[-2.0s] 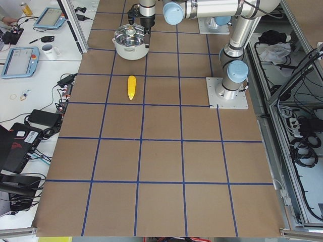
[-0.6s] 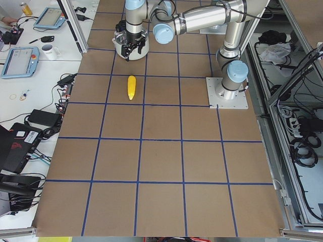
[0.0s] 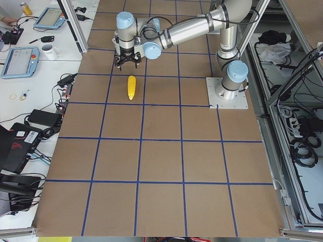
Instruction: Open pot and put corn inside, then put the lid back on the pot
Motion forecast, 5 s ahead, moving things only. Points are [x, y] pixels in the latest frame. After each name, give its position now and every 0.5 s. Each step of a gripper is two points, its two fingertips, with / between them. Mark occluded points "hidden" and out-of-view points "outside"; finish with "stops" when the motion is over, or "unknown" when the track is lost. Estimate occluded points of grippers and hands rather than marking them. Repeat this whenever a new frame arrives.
yellow corn cob: [132, 87] [132, 87] [132, 87] [132, 87] [132, 87] [131, 86] [130, 85] [129, 84] [127, 77] [127, 70] [127, 61]
robot's left gripper: [122, 71]/[136, 68] [123, 76]/[137, 76] [125, 81]/[139, 80] [128, 85]/[140, 84] [128, 87]/[140, 86] [129, 89]/[141, 87] [129, 89]/[139, 89] [128, 85]/[134, 85] [125, 77]/[130, 77] [124, 74]/[129, 74] [125, 71]/[129, 71]
robot's right gripper: outside outside outside outside [129, 12]/[132, 5] [124, 29]/[126, 22] [125, 34]/[127, 27] [128, 34]/[129, 28] [128, 34]/[130, 29] [128, 33]/[129, 29] [128, 22]/[129, 18]

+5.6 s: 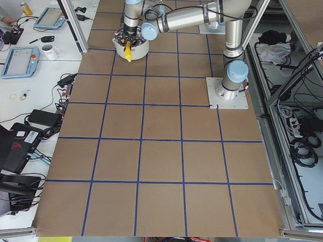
yellow corn cob: [128, 51] [128, 41] [128, 34] [130, 35] [132, 36] [131, 38] [130, 39] stops
robot's left gripper: [125, 54]/[129, 54] [124, 39]/[128, 40] [126, 34]/[130, 35] [128, 34]/[132, 35] [129, 35]/[133, 36] [126, 32]/[136, 35] [124, 28]/[136, 31] [116, 37]/[128, 36] [122, 43]/[131, 37] [139, 41]/[142, 31] [144, 43]/[145, 33]
robot's right gripper: outside outside outside outside outside outside outside outside [131, 6]/[132, 2] [128, 23]/[129, 19] [128, 28]/[129, 24]

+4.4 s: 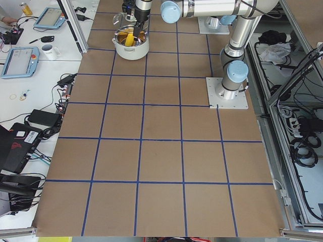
glass pot lid: [129, 23] [129, 28] [130, 33] stops
robot's left gripper: [136, 41]/[140, 32] [144, 42]/[145, 32] [145, 45]/[146, 34] stops
robot's right gripper: [128, 20]/[129, 16] [128, 28]/[129, 24] [128, 31]/[129, 27] stops

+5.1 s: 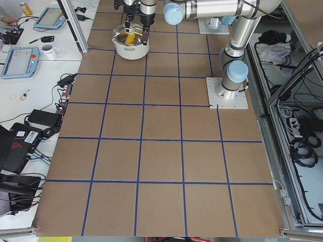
robot's right gripper: [127, 32]/[128, 29] [128, 33]/[129, 29] [129, 33]/[130, 29] [130, 33]/[131, 29] [129, 33]/[130, 29] [129, 33]/[130, 29] [129, 33]/[130, 29] [129, 31]/[131, 25] [136, 12]/[137, 5] outside outside

